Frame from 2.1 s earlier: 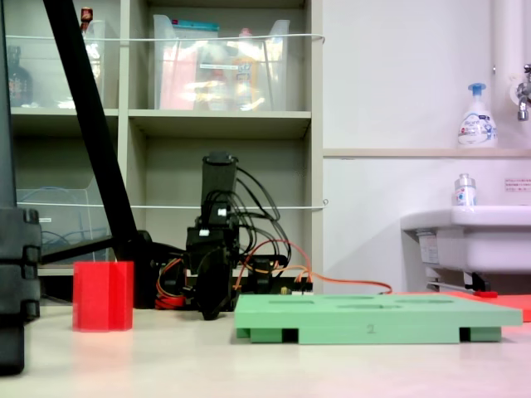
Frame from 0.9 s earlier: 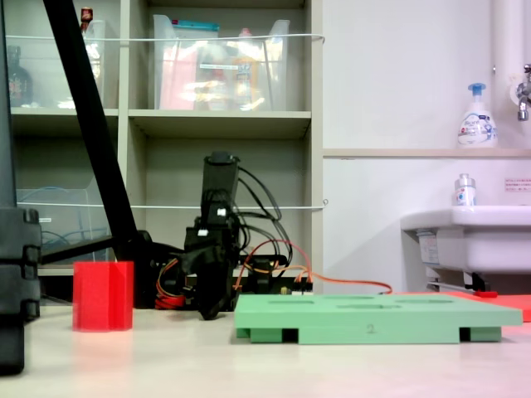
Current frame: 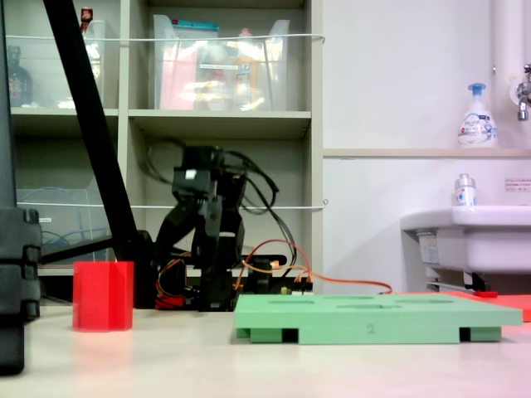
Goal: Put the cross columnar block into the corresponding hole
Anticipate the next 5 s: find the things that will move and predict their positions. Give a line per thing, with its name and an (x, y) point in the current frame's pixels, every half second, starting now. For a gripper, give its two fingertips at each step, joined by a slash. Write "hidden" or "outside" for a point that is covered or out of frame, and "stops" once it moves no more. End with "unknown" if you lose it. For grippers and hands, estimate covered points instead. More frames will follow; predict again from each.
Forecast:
red cross-shaped block: (103, 296) (103, 296) (103, 296) (103, 296) (103, 296) (106, 295) (107, 293) (133, 269) (235, 207) (310, 229) (344, 246)
black robot gripper: (155, 264)/(204, 278) (127, 200)/(194, 239) (97, 216)/(176, 258) (67, 251)/(156, 292) (42, 264)/(150, 310) (64, 275)/(141, 296) (74, 275)/(142, 288) (107, 249)/(173, 261) (207, 191)/(272, 197) (278, 218)/(344, 214) (309, 237)/(378, 230)

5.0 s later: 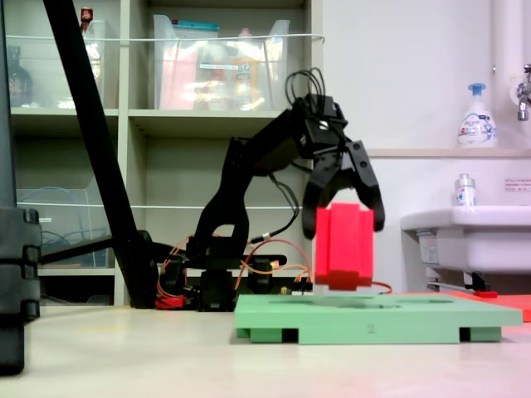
red cross-shaped block: (344, 246) (351, 257) (361, 260) (364, 261) (366, 264) (370, 275) (371, 285) (368, 296) stops
black robot gripper: (309, 237)/(378, 230) (315, 247)/(384, 241) (324, 249)/(393, 244) (327, 250)/(397, 245) (330, 253)/(400, 248) (334, 267)/(404, 262) (334, 275)/(405, 269) (322, 271)/(401, 268) (286, 229)/(393, 245) outside (206, 311)/(212, 313)

